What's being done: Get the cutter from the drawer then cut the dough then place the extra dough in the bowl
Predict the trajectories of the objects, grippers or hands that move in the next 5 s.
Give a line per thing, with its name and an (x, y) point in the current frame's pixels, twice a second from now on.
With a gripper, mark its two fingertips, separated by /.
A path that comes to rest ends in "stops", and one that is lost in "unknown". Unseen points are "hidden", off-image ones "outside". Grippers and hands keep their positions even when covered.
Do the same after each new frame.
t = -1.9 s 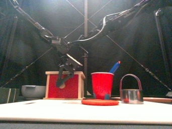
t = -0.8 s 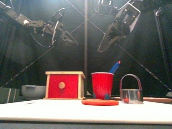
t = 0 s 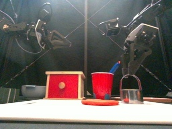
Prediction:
metal round cutter with handle: (131, 91) (118, 81) (105, 78) (100, 84) (100, 87) stops
robot's left gripper: (66, 42)/(66, 38) (65, 48)/(64, 45) (65, 50)/(64, 46) (64, 53)/(64, 50) (64, 53)/(64, 49) (64, 53)/(64, 50) (66, 46)/(65, 42) (68, 59)/(67, 54) (72, 59)/(71, 53) (80, 64)/(79, 57) (81, 69)/(80, 62)
robot's right gripper: (133, 68)/(126, 73) (133, 73)/(128, 75) (105, 62)/(103, 65) (102, 66)/(101, 68) (101, 67)/(99, 72) (92, 42)/(91, 51) (118, 31)/(110, 40) (129, 53)/(118, 60) (117, 53)/(108, 60) (115, 64)/(109, 70) (137, 73)/(129, 81)

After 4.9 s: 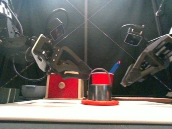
robot's left gripper: (81, 69)/(80, 62) (81, 71)/(81, 65) (83, 70)/(83, 65) (83, 70)/(83, 65) (85, 69)/(84, 64) (88, 72)/(89, 69) (85, 75)/(86, 73) (82, 79)/(81, 77) (79, 92)/(78, 92) (79, 92)/(78, 92) (83, 78)/(81, 76)
robot's right gripper: (135, 73)/(127, 81) (124, 76)/(118, 81) (109, 63)/(105, 69) (116, 62)/(110, 69) (114, 63)/(109, 69) (113, 70)/(108, 75) (114, 74)/(111, 77) (115, 82)/(113, 84) (115, 89)/(114, 91) (116, 90)/(114, 92) (115, 88)/(113, 89)

